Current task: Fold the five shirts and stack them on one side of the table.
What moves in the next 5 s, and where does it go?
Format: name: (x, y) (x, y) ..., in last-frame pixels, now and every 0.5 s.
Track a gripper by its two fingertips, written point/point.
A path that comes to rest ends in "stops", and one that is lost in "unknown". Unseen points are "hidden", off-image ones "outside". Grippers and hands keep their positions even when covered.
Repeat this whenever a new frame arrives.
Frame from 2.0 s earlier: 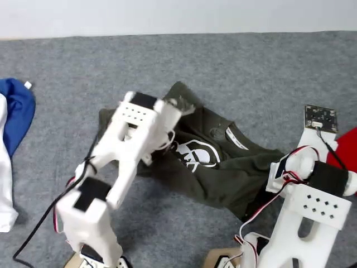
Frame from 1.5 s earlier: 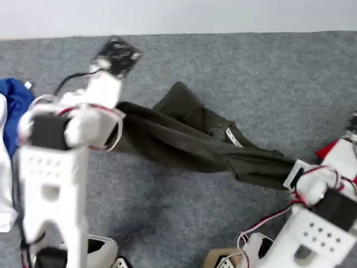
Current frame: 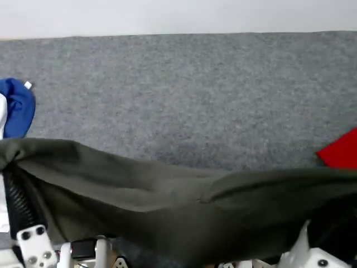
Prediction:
dark green printed T-shirt: (181, 204) (181, 197) (182, 161) (182, 142) (180, 146) (178, 145) (177, 134) (180, 123) (181, 126) (182, 132) (181, 138)
left gripper: (6, 165)/(11, 163) (7, 162)/(15, 160) (24, 134)/(31, 133) (51, 119)/(58, 118) (74, 122)/(80, 121) (79, 109)/(84, 109) (99, 76)/(103, 76) (104, 65)/(108, 66) (105, 73)/(109, 75) (105, 88)/(109, 88) (104, 104)/(106, 103)
right gripper: (346, 193)/(354, 194) (349, 163)/(356, 165) (343, 92)/(351, 92) (311, 51)/(319, 49) (272, 49)/(279, 46) (267, 51)/(273, 50) (264, 35)/(271, 33) (261, 22)/(267, 20) (257, 32)/(263, 31) (253, 49)/(259, 48) (250, 65)/(255, 64)

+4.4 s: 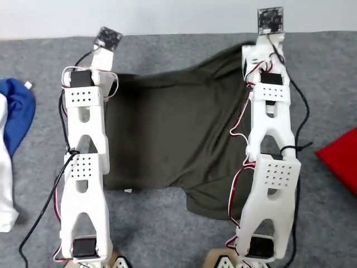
dark green printed T-shirt: (182, 131) (181, 137) (180, 143) (180, 149) (180, 153) (178, 157) stops
left gripper: (105, 84)/(109, 85) (104, 100)/(107, 100) (102, 116)/(104, 114) (101, 132)/(102, 128) (96, 146)/(97, 142) (89, 161)/(90, 157) (87, 172)/(89, 168) (87, 178)/(89, 168) (86, 175)/(88, 159) (84, 160)/(84, 143) (90, 161)/(91, 145)
right gripper: (254, 46)/(259, 45) (251, 62)/(256, 61) (248, 78)/(253, 77) (245, 94)/(249, 94) (240, 130)/(244, 130) (243, 164)/(247, 164) (247, 184)/(252, 184) (245, 190)/(255, 189) (245, 185)/(259, 185) (251, 170)/(266, 170) (230, 184)/(245, 182)

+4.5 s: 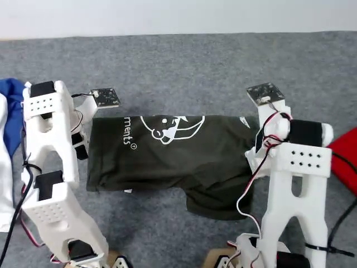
left gripper: (84, 160)/(84, 143) (90, 161)/(91, 145) (96, 163)/(97, 146) (99, 163)/(100, 147) (99, 161)/(100, 147) (97, 159)/(98, 148) (96, 159)/(97, 148) (96, 159)/(97, 148) (96, 159)/(97, 148) (101, 149)/(102, 139) (108, 138)/(108, 128)
right gripper: (251, 170)/(266, 170) (230, 184)/(245, 182) (209, 198)/(223, 193) (200, 201)/(214, 195) (196, 203)/(210, 196) (189, 211)/(203, 203) (190, 212)/(204, 203) (189, 209)/(200, 203) (187, 207)/(193, 203) (194, 194)/(201, 192) (204, 180)/(212, 178)

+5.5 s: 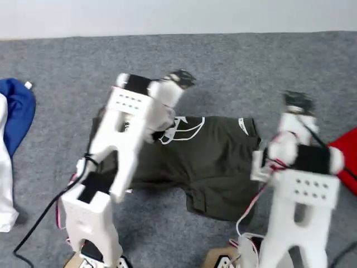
dark green printed T-shirt: (177, 160) (177, 160) (177, 160) (177, 160) (177, 160) (177, 159) (175, 156) (172, 152) stops
left gripper: (155, 141)/(156, 132) (207, 176)/(209, 166) (209, 196)/(211, 183) (212, 216)/(214, 200) (209, 216)/(211, 207) (211, 206)/(213, 203) (213, 184)/(215, 180) (203, 166)/(204, 162) (196, 160)/(196, 152) (195, 152)/(195, 140) (204, 146)/(203, 135)
right gripper: (254, 182)/(263, 184) (315, 219)/(321, 226) (322, 227)/(326, 233) (328, 234)/(332, 241) (328, 234)/(332, 241) (328, 234)/(332, 241) (328, 234)/(332, 241) (323, 235)/(327, 241) (320, 235)/(323, 241) (316, 232)/(320, 239) (312, 228)/(316, 235)

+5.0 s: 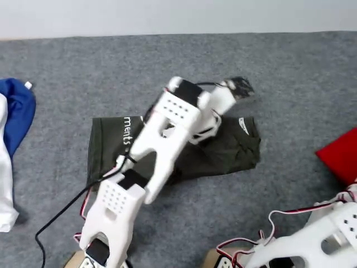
left gripper: (204, 146)/(203, 135) (215, 171)/(215, 160) (217, 164)/(217, 156) (209, 150)/(209, 144) (197, 133)/(197, 128) (181, 100)/(183, 97) (102, 98)/(98, 94) (78, 136)/(68, 135) (9, 159)/(2, 156) (7, 182)/(1, 179) (4, 201)/(0, 198)
right gripper: (312, 228)/(316, 235) (312, 228)/(316, 235) (312, 228)/(316, 235) (312, 228)/(316, 235) (310, 227)/(314, 233) (310, 227)/(314, 233) (289, 212)/(296, 217) (275, 199)/(283, 202) (237, 157)/(248, 157) (169, 145)/(182, 141) (108, 141)/(123, 133)

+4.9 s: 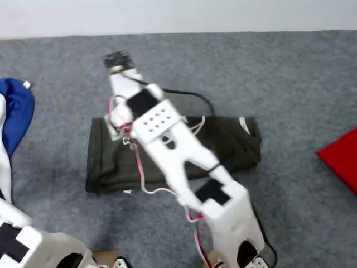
dark green printed T-shirt: (171, 150) (171, 150) (171, 150) (170, 150) (168, 152) (167, 152) (169, 151) (178, 147) (190, 144) (198, 147) (204, 147)
left gripper: (4, 201)/(0, 198) (4, 203)/(0, 199) (4, 204)/(0, 200) (4, 204)/(0, 200) (4, 204)/(0, 200) (2, 210)/(0, 207) (3, 209)/(0, 205) (7, 203)/(3, 200) (13, 198)/(8, 197) (16, 196)/(11, 195) (18, 195)/(13, 194)
right gripper: (114, 136)/(129, 128) (90, 159)/(105, 148) (90, 168)/(104, 154) (93, 171)/(105, 158) (94, 165)/(98, 162) (94, 163)/(97, 160) (96, 149)/(100, 145) (117, 117)/(121, 114) (150, 104)/(154, 102) (182, 117)/(186, 115) (205, 119)/(209, 117)

